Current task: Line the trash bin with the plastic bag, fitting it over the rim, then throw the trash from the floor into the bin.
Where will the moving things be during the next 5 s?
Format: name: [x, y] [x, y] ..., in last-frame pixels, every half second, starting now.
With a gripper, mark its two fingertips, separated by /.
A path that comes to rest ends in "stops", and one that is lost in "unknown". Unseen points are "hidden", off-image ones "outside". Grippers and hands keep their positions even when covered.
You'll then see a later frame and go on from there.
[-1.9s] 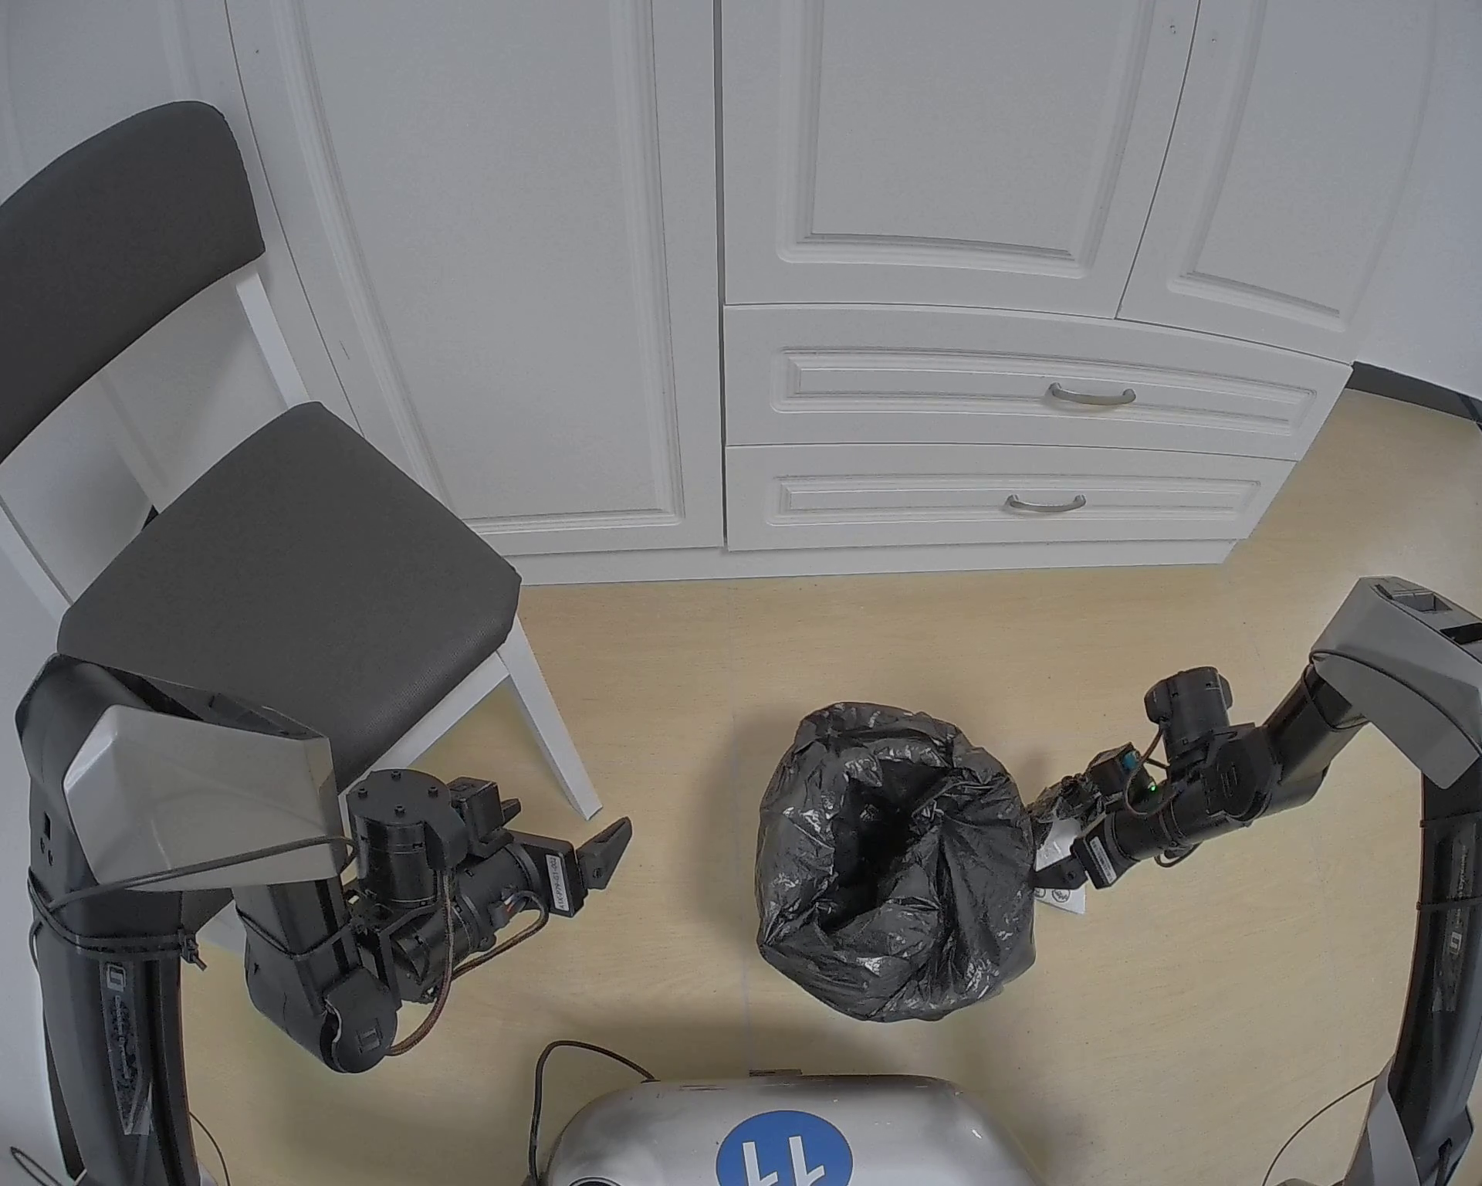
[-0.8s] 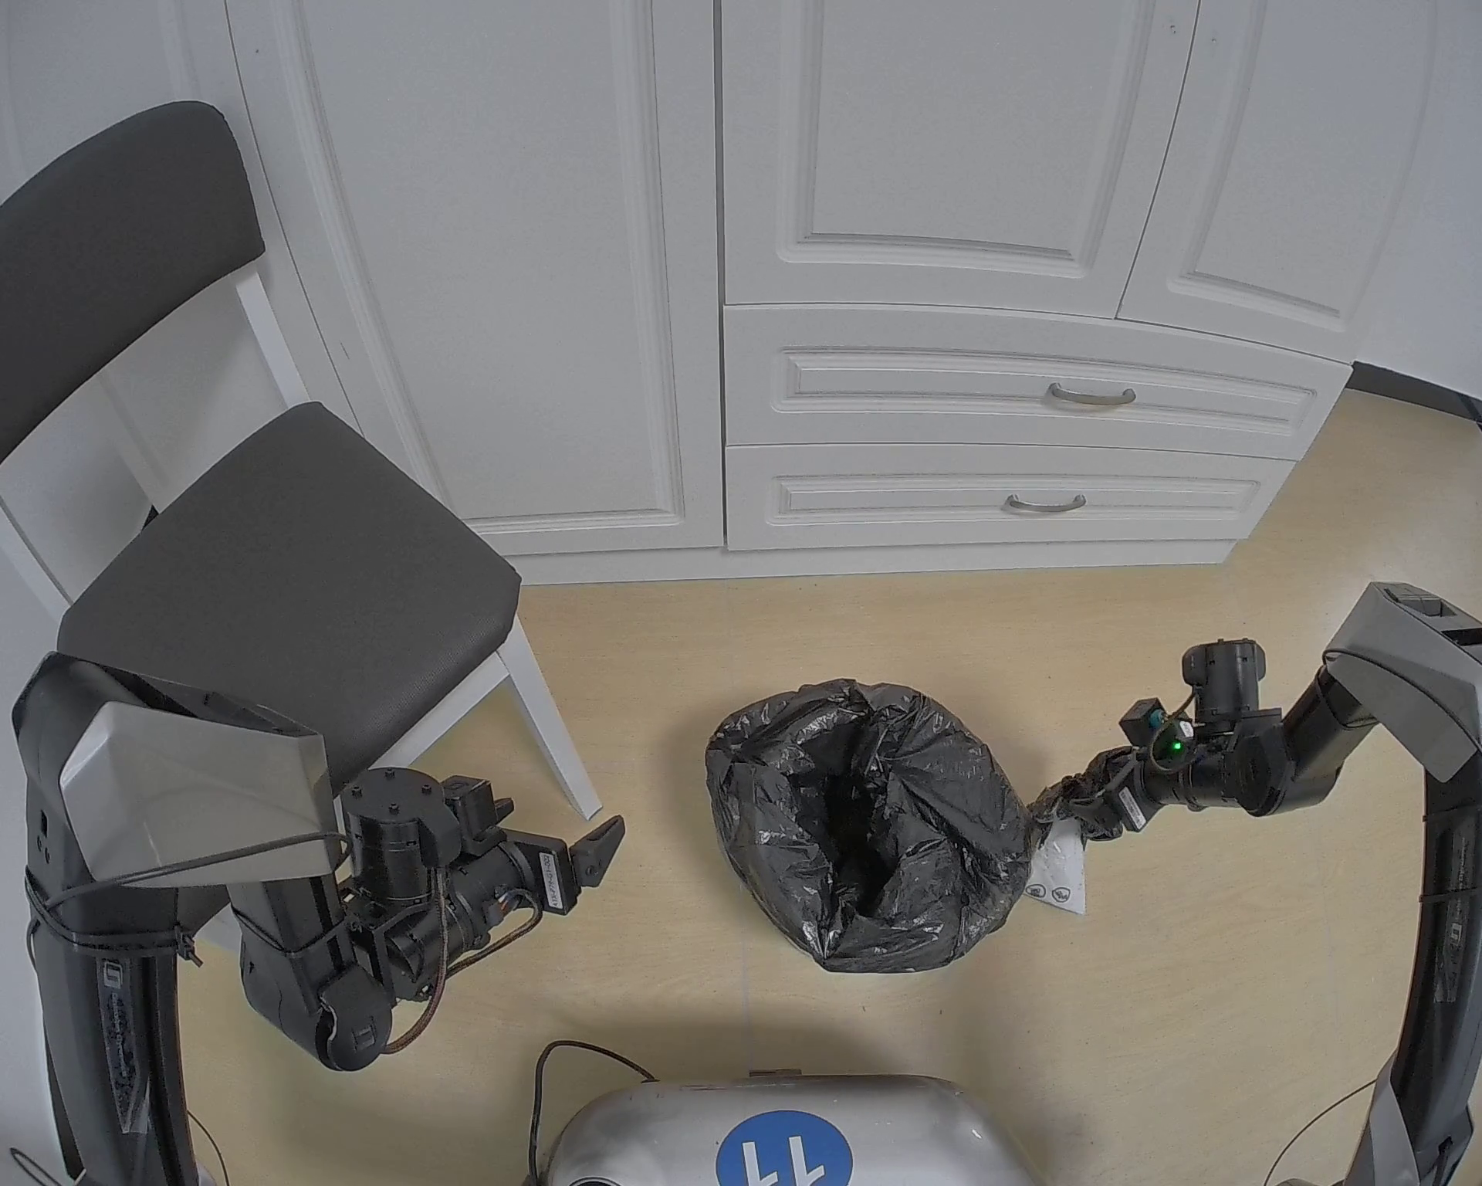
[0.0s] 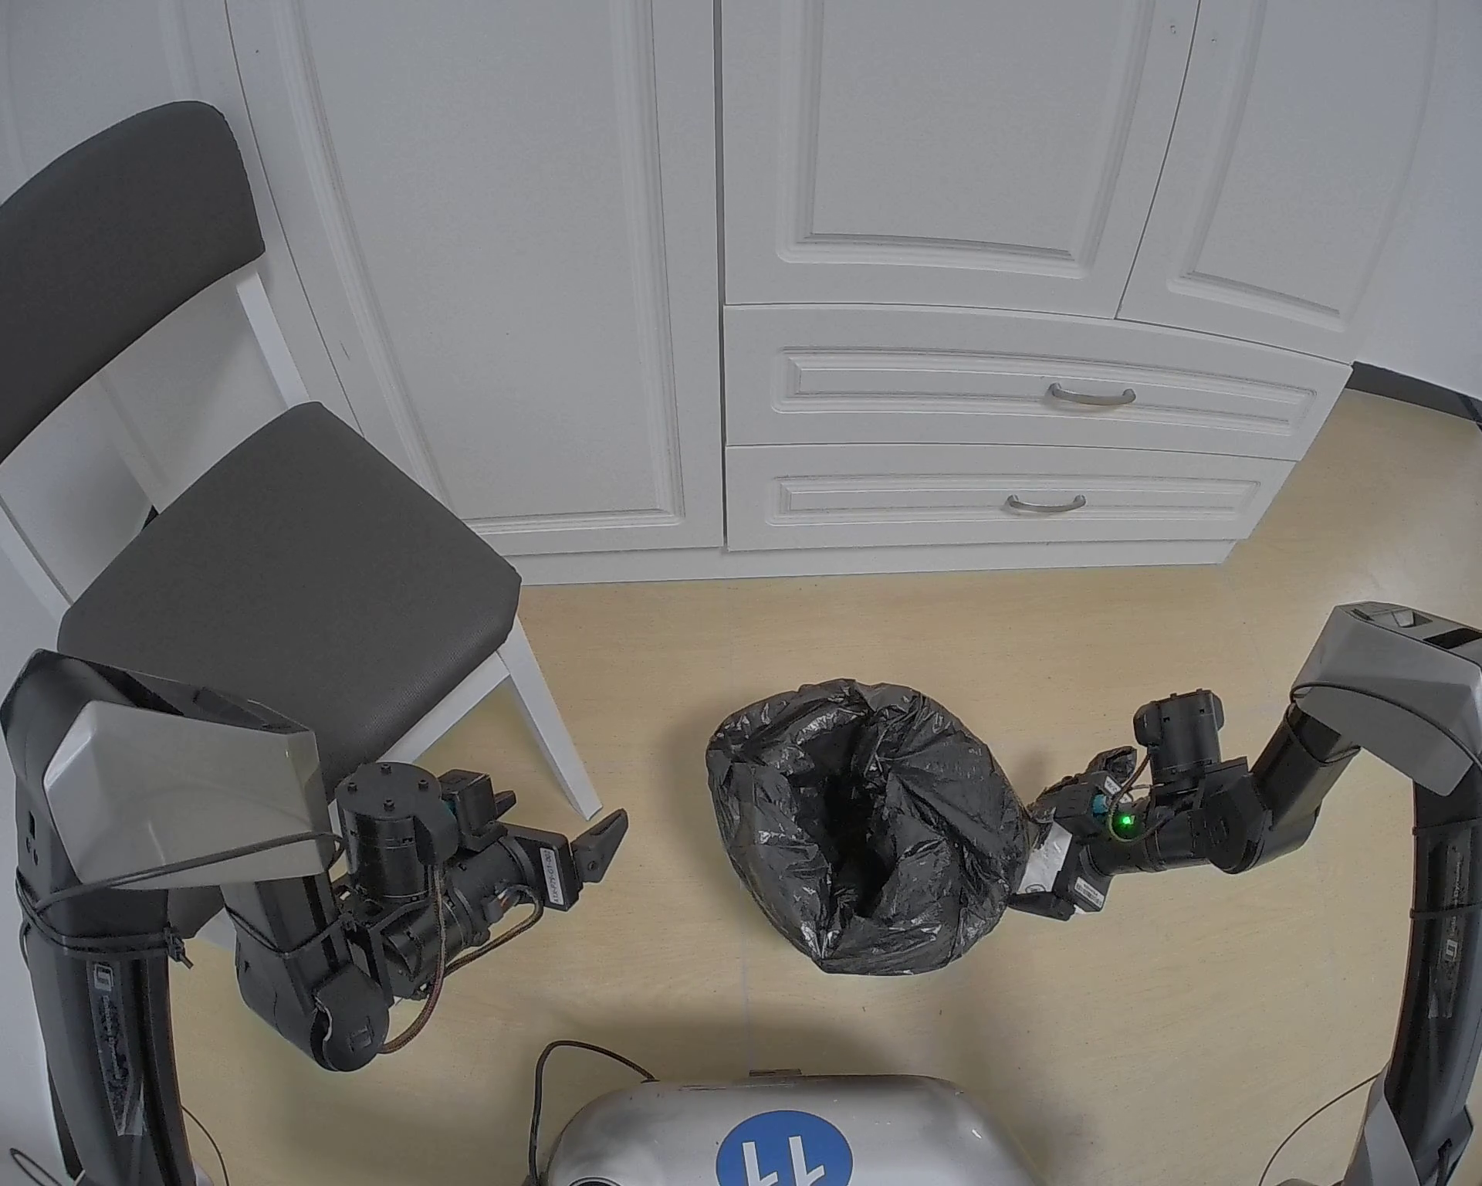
robot's left gripper: [514, 801]/[620, 819] [520, 804]/[627, 823] [520, 803]/[627, 822] [519, 808]/[626, 828] [520, 815]/[626, 834] [522, 819]/[628, 839] [531, 822]/[637, 843] [536, 825]/[642, 847] [528, 823]/[636, 844] [528, 821]/[636, 841] [594, 806]/[704, 833]
robot's right gripper: [1008, 899]/[1041, 805] [992, 902]/[1022, 807] [1003, 850]/[1006, 843] [1030, 827]/[1032, 823] [1025, 795]/[1026, 791] [1005, 834]/[1007, 831] [1004, 869]/[1035, 809] [1080, 829]/[1113, 766] [1029, 810]/[1068, 745] [981, 835]/[1018, 773] [1004, 840]/[1042, 777]

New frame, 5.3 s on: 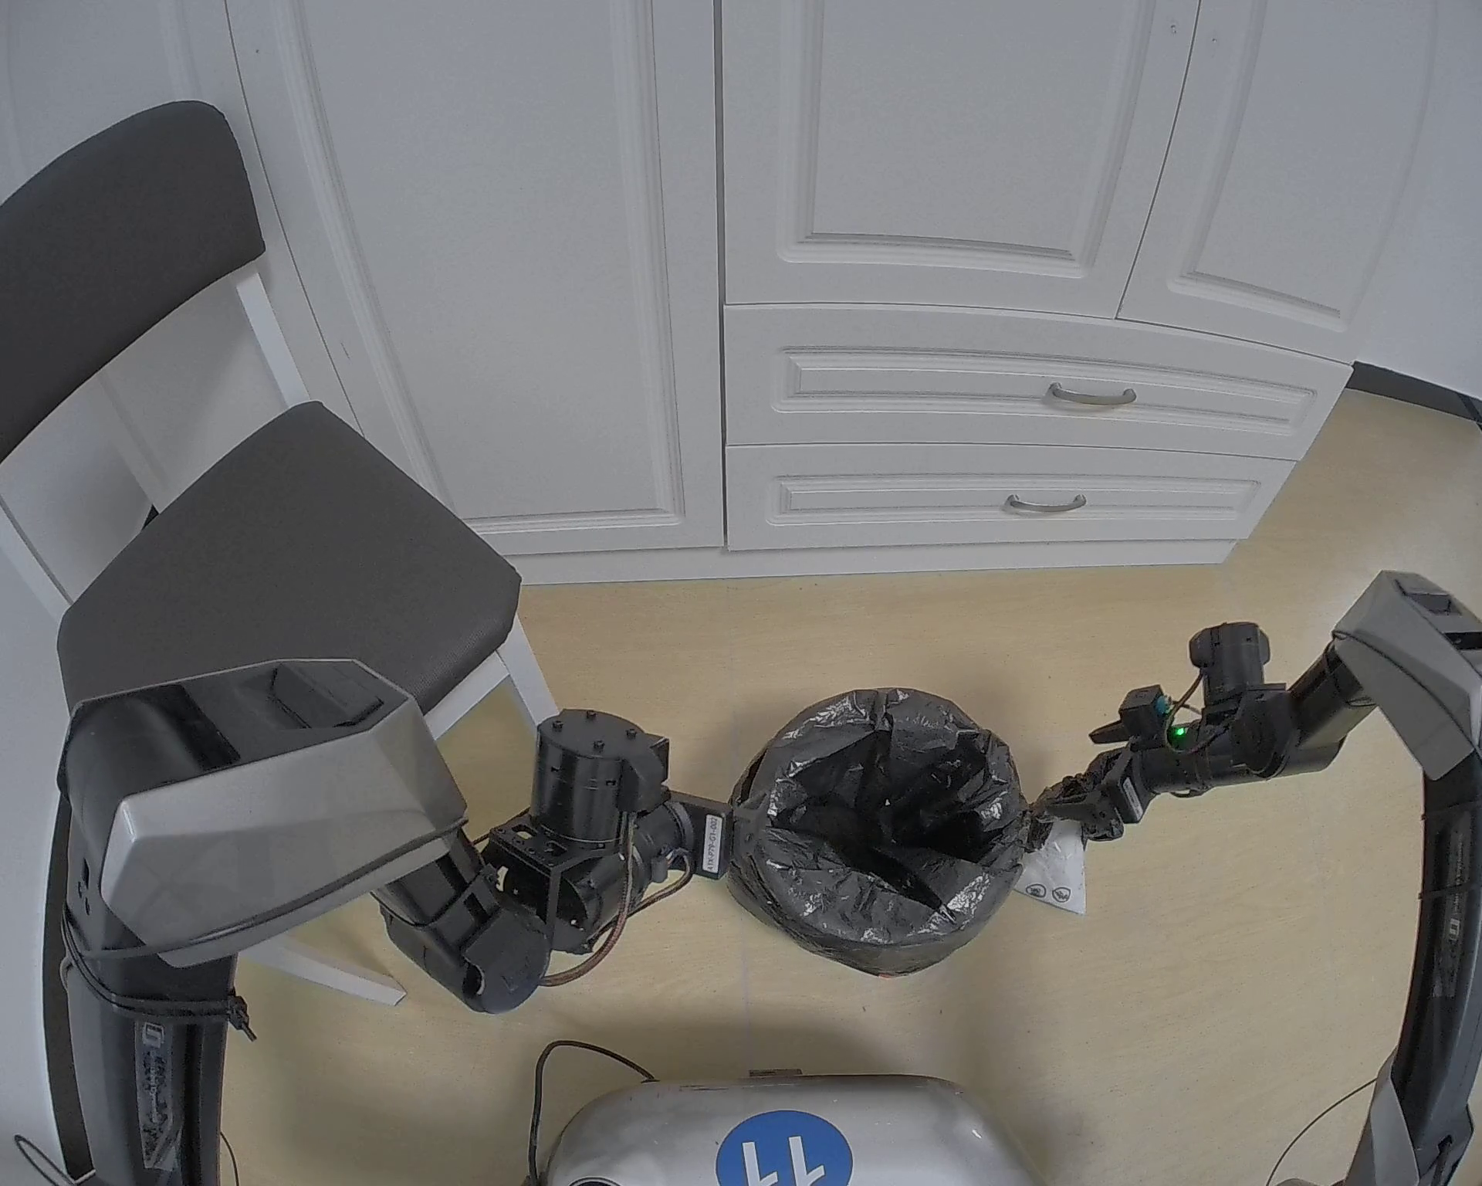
robot's left gripper: [648, 772]/[761, 799] [640, 785]/[757, 810] [573, 782]/[692, 803] [545, 775]/[663, 793] [544, 774]/[663, 791] [546, 775]/[665, 794] [545, 773]/[664, 791] [542, 776]/[661, 794] [541, 776]/[660, 794] [538, 779]/[658, 798] [513, 805]/[634, 826]
robot's right gripper: [1050, 807]/[1091, 741] [994, 737]/[1061, 654] [891, 789]/[960, 714] [878, 729]/[957, 665] [876, 714]/[956, 654] [922, 781]/[993, 704] [980, 793]/[1038, 708] [921, 766]/[991, 691] [904, 704]/[985, 649] [919, 748]/[997, 683] [1063, 721]/[1142, 676]

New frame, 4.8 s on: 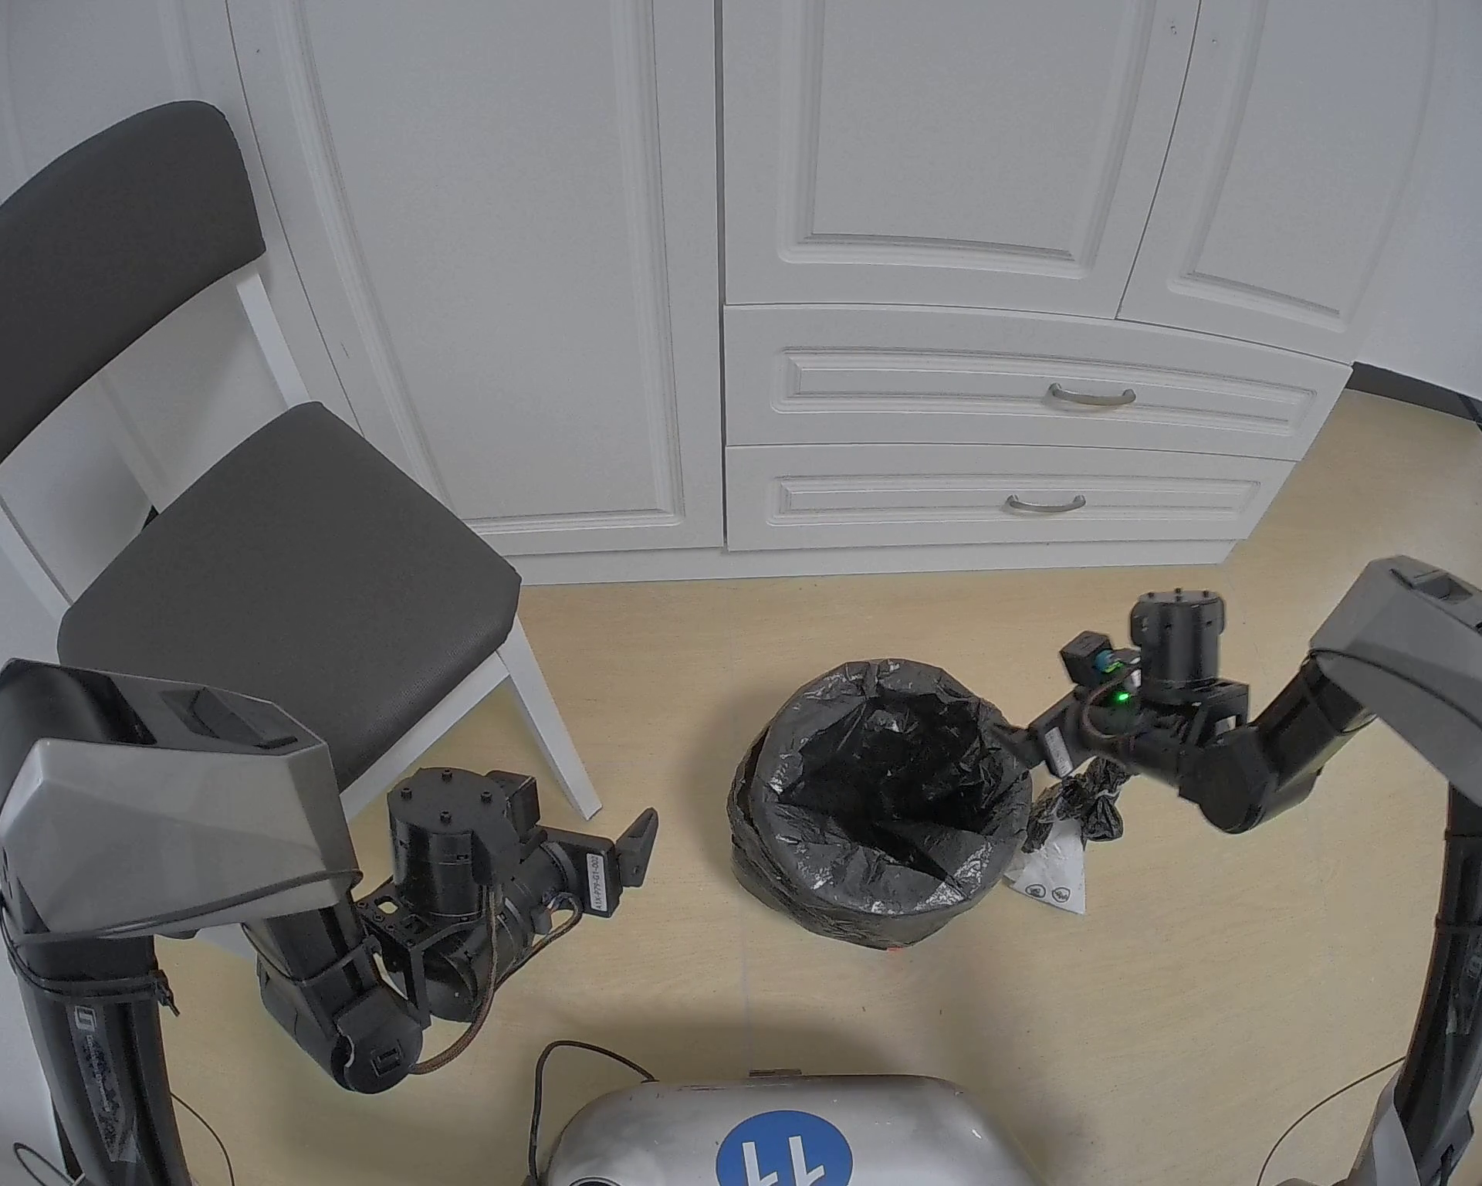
crumpled black plastic with white paper: [1067, 834] [1067, 834] [1067, 834] [1066, 836] [1070, 839] [1119, 812] [1223, 728] [1281, 627] [1266, 520] [1156, 498] [1011, 607]
robot's left gripper: [529, 797]/[649, 818] [496, 788]/[618, 808] [460, 746]/[583, 761] [444, 722]/[570, 734] [438, 705]/[565, 718] [434, 695]/[563, 708] [414, 669]/[547, 685] [312, 578]/[450, 591] [229, 522]/[366, 532] [143, 510]/[270, 514] [99, 509]/[220, 516]
robot's right gripper: [999, 724]/[1079, 662] [1080, 731]/[1159, 715] [1085, 792]/[1155, 800] [1043, 793]/[1113, 805] [1069, 816]/[1082, 817] [1106, 813]/[1113, 813] [1230, 716]/[1237, 714] [1306, 611]/[1314, 607] [1277, 528]/[1286, 524] [1158, 481]/[1167, 477] [1023, 634]/[1032, 634]

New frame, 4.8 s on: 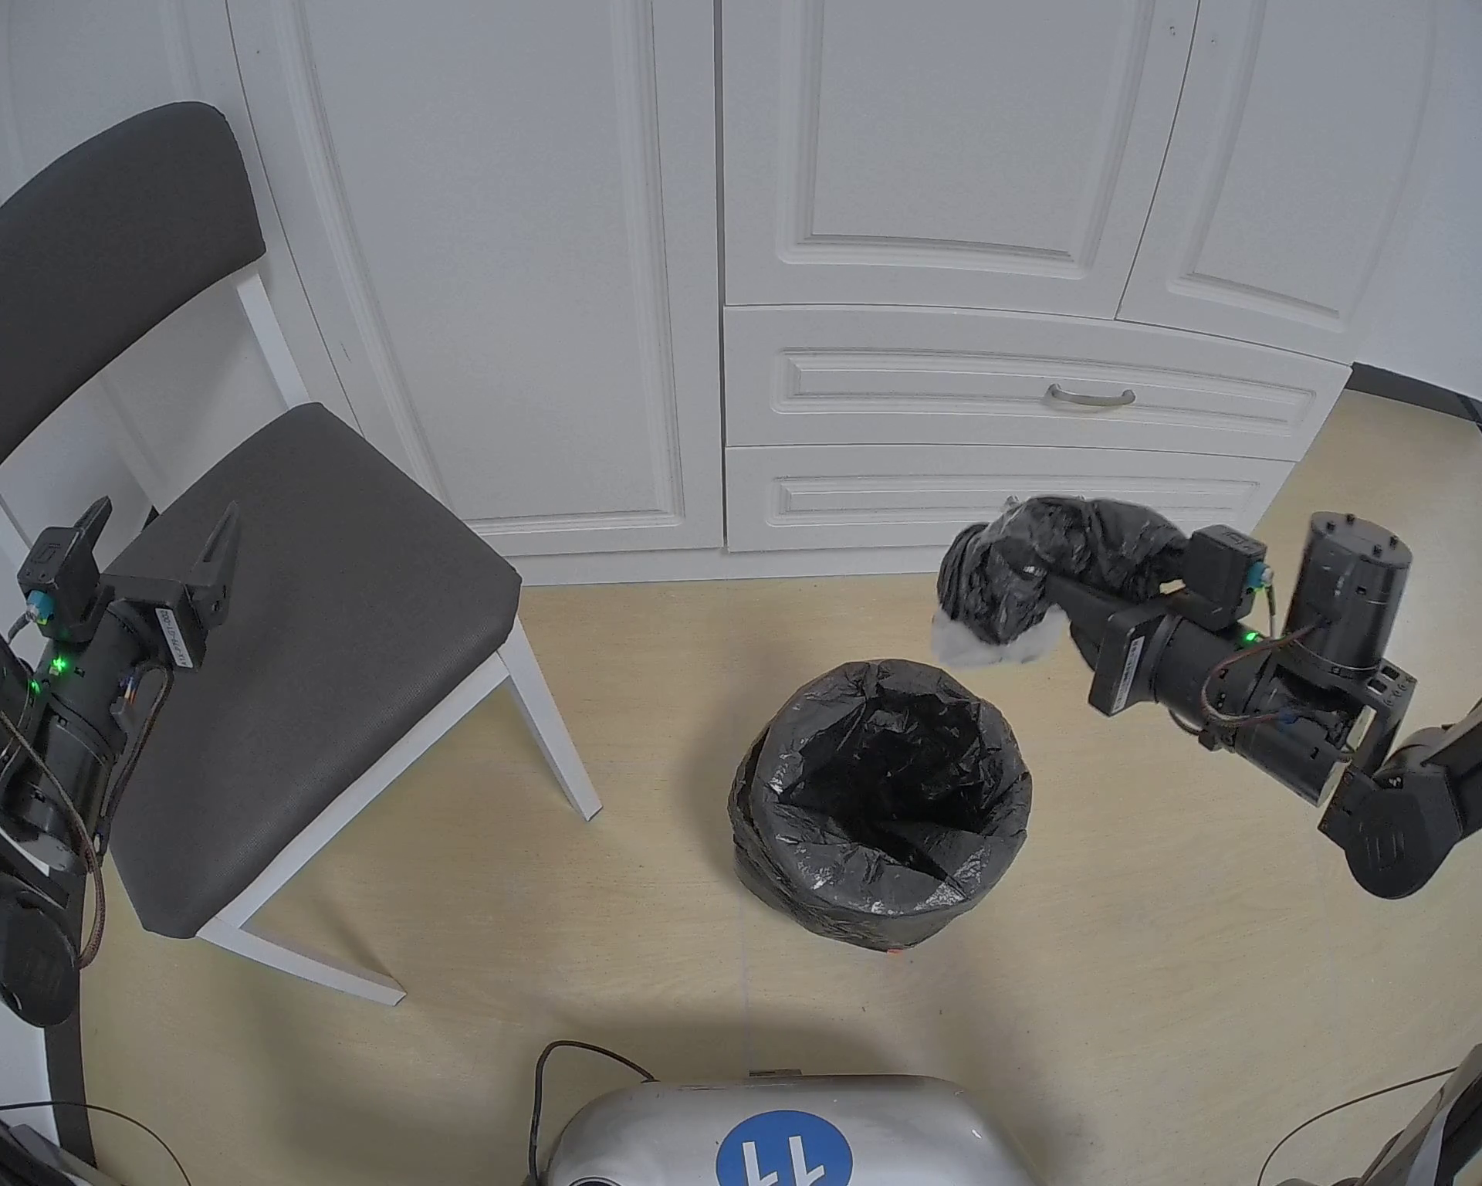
crumpled black plastic with white paper: [1047, 572] [956, 660] [919, 755] [942, 778] [933, 766] [901, 739] [901, 757] [878, 723] [885, 752] [905, 807] [900, 812]
robot's left gripper: [107, 509]/[229, 516] [101, 516]/[221, 526] [105, 524]/[225, 538] [107, 527]/[227, 541] [109, 529]/[230, 544] [109, 529]/[230, 544] [111, 532]/[233, 551] stops
robot's right gripper: [1052, 587]/[1061, 584] [990, 627]/[998, 632] [944, 720]/[952, 723] [967, 751]/[974, 753] [970, 753]/[977, 755] [921, 731]/[929, 731] [907, 761]/[915, 759] [889, 727]/[897, 725] [890, 754]/[898, 752] [908, 812]/[916, 809] [912, 779]/[920, 776]

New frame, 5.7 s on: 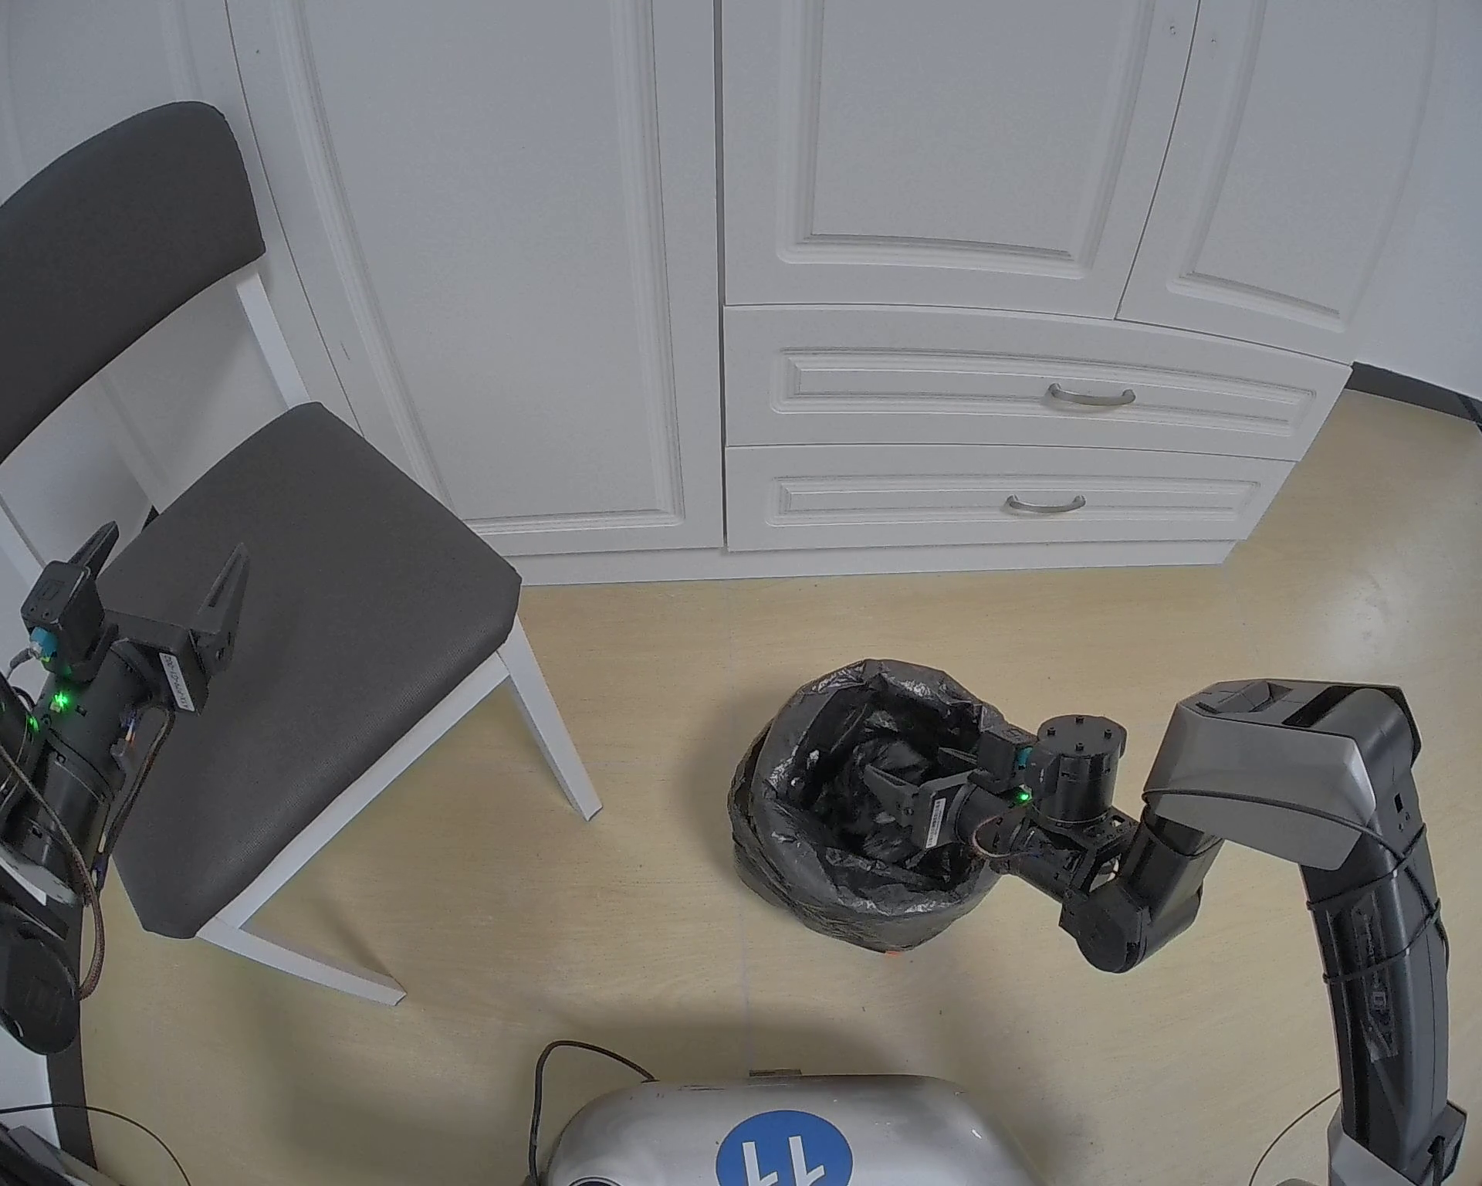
robot's left gripper: [115, 535]/[238, 557] [132, 555]/[256, 581] [162, 601]/[285, 632] [11, 523]/[109, 537] outside outside [4, 951]/[103, 996] [28, 987]/[117, 1008] [73, 1002]/[184, 1062] stops
robot's right gripper: [870, 773]/[938, 756] [903, 718]/[990, 699] [1093, 639]/[1179, 632] [1347, 523]/[1411, 522] outside [1383, 1012]/[1457, 936] [1367, 1029]/[1445, 953] [1380, 1012]/[1455, 949] [1371, 1024]/[1444, 955] [1375, 1016]/[1454, 949] [1365, 1032]/[1441, 955]

